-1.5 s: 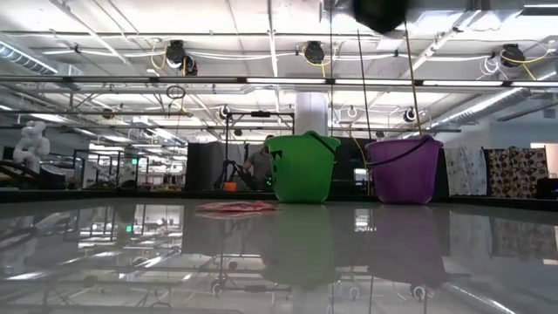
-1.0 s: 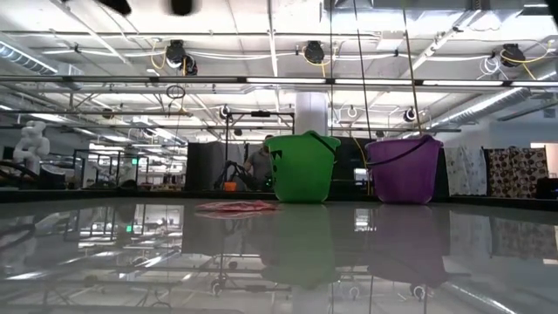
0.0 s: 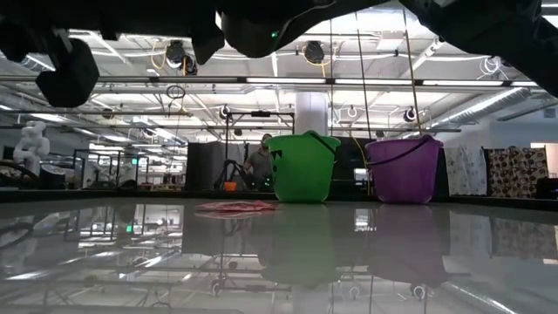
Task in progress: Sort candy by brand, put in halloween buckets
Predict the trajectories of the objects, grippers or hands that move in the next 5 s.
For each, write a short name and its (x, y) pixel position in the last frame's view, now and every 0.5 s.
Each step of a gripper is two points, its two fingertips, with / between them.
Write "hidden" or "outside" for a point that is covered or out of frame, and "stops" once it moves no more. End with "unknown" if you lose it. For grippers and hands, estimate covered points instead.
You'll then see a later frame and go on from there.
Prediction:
red candy packet: (237, 207) (238, 206) (239, 206) (223, 190) (139, 113) (54, 35) hidden hidden hidden hidden hidden
robot's left gripper: (131, 18)/(130, 16) (132, 17)/(131, 15) (139, 11)/(138, 8) (141, 12)/(140, 9) (141, 24)/(141, 22) (133, 51)/(133, 49) (138, 67)/(137, 66) (149, 67)/(148, 66) (150, 67)/(149, 66) (152, 65)/(151, 64) (159, 51)/(158, 50)
robot's right gripper: outside (70, 6)/(93, 38) (219, 154)/(228, 157) (241, 224)/(249, 224) (245, 208)/(245, 208) (113, 42)/(113, 42) outside outside outside outside outside

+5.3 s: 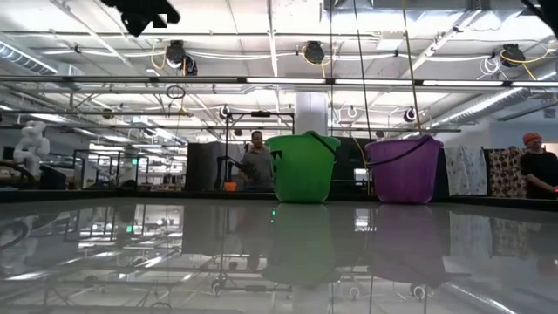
robot's left gripper: (179, 23)/(179, 21) outside outside outside (157, 27)/(156, 23) (140, 34)/(138, 31) (143, 87)/(143, 85) (140, 100)/(140, 99) stops
robot's right gripper: outside outside outside (424, 17)/(424, 17) (439, 70)/(439, 70) (428, 77)/(428, 77) (447, 112)/(447, 112) stops

